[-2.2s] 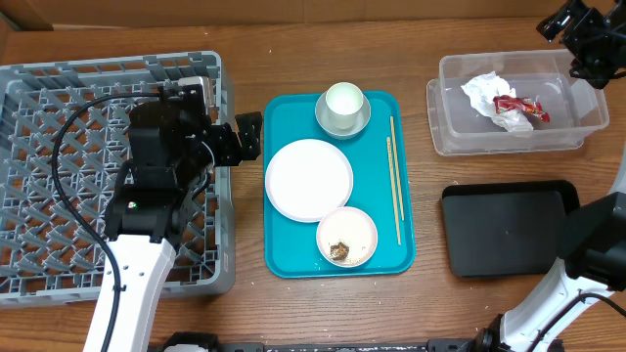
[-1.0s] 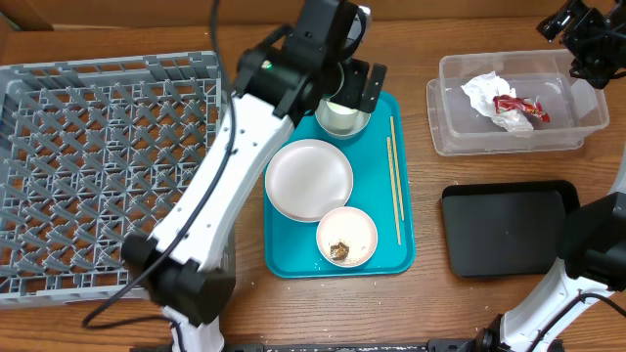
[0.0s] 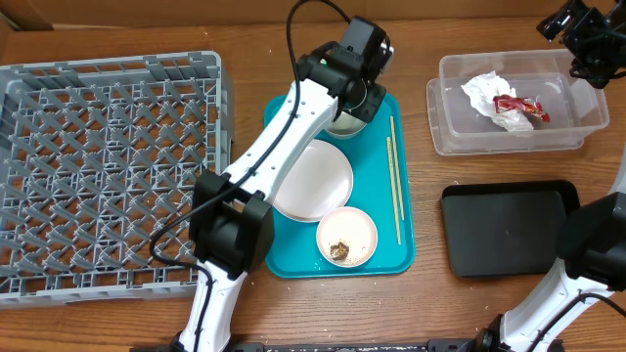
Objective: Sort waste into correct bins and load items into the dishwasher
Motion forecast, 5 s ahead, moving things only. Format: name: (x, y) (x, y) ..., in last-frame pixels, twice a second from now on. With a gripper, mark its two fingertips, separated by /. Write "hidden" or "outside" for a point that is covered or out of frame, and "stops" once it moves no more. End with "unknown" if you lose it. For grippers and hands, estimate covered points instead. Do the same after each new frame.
white cup: (343, 104) hidden hidden hidden hidden hidden (237, 68) (128, 102) (119, 120) (130, 125) (135, 126)
robot's left gripper: (354, 98)/(372, 106) (356, 103)/(372, 111) (357, 109)/(369, 114) (352, 116)/(367, 123) (360, 117)/(361, 118) (363, 101)/(363, 101) (234, 52)/(234, 52) (115, 90)/(115, 90) (107, 110)/(107, 110) (117, 119)/(117, 119) (121, 121)/(121, 121)

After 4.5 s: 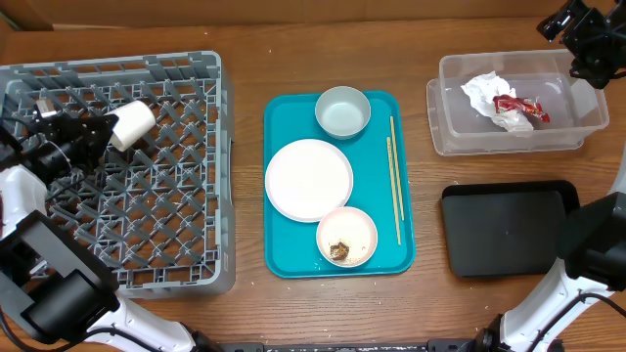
white cup: (130, 125) (135, 126) (130, 135) (128, 137) (126, 136) (123, 134) (120, 124) (124, 123) (128, 128) (119, 131) (115, 143)
robot's left gripper: (117, 119)/(117, 119) (121, 121)/(121, 121) (113, 134)/(113, 133) (110, 142)/(110, 135) (108, 130)/(108, 130) (107, 126)/(107, 126) (101, 115)/(101, 115) (112, 124)/(112, 124) (120, 122)/(119, 122) (111, 136)/(111, 135) (111, 172)/(112, 160)

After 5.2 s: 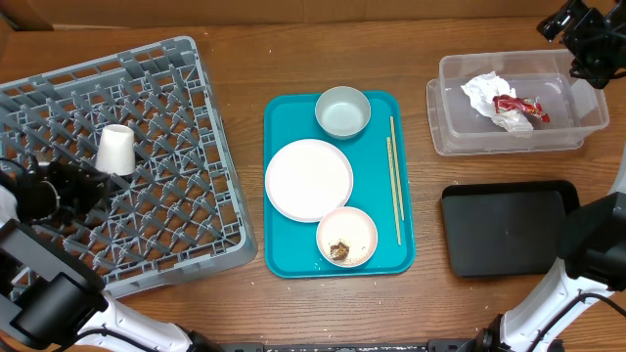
robot's left gripper: (105, 189)/(107, 176) (88, 160)/(88, 160) (125, 113)/(125, 113) (121, 129)/(121, 129) (106, 149)/(106, 149) (120, 148)/(120, 148) (206, 127)/(238, 112) (205, 145)/(231, 135) (221, 167)/(239, 160) (222, 173)/(233, 169) (224, 192)/(232, 189)

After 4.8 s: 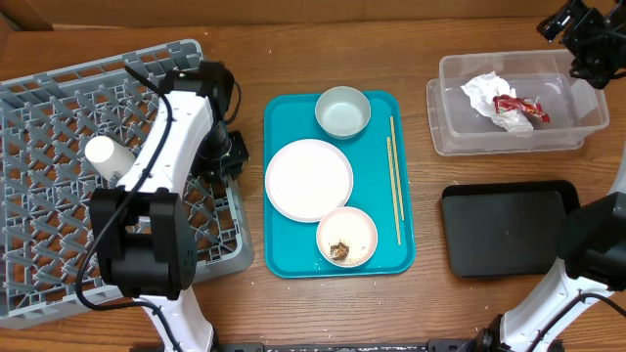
robot's left gripper: (222, 183)/(232, 179) (215, 202)/(228, 199) (202, 214)/(218, 211) (195, 212)/(210, 208) (200, 187)/(213, 183) (221, 122)/(234, 118) (324, 88)/(352, 89) (343, 81)/(368, 87) (355, 101)/(376, 112) (358, 116)/(375, 128) (363, 129)/(364, 129)

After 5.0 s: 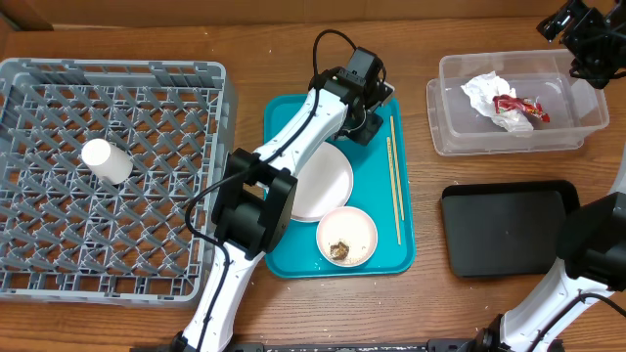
grey bowl: (342, 112) (344, 86) (219, 57) (156, 66) (123, 81) (124, 84) (125, 87) (124, 92) (120, 104) (116, 115) (113, 122)
robot's left gripper: (363, 129)/(364, 129) (370, 92)/(370, 92) (230, 28)/(230, 28) (124, 49)/(124, 48) (124, 63)/(124, 62) (115, 70)/(115, 70) (120, 72)/(120, 72) (121, 75)/(121, 75) (114, 87)/(112, 81) (65, 104)/(73, 85) (117, 87)/(117, 87)

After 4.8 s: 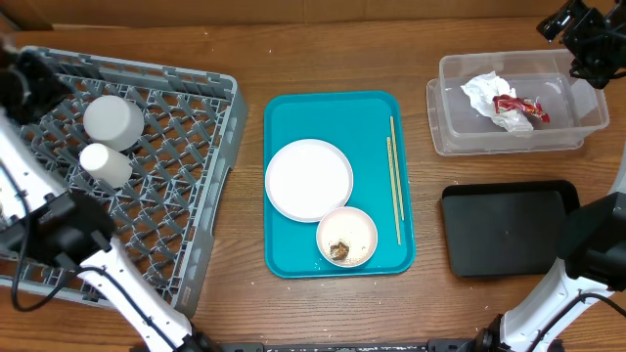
robot's left gripper: (79, 90)/(79, 89) (167, 88)/(189, 79) (226, 99)/(226, 99) (219, 85)/(219, 85) (228, 99)/(228, 99) (227, 80)/(227, 80) (225, 69)/(225, 69) (226, 65)/(226, 65) (216, 21)/(218, 21) (234, 60)/(241, 59) (304, 88)/(334, 92)

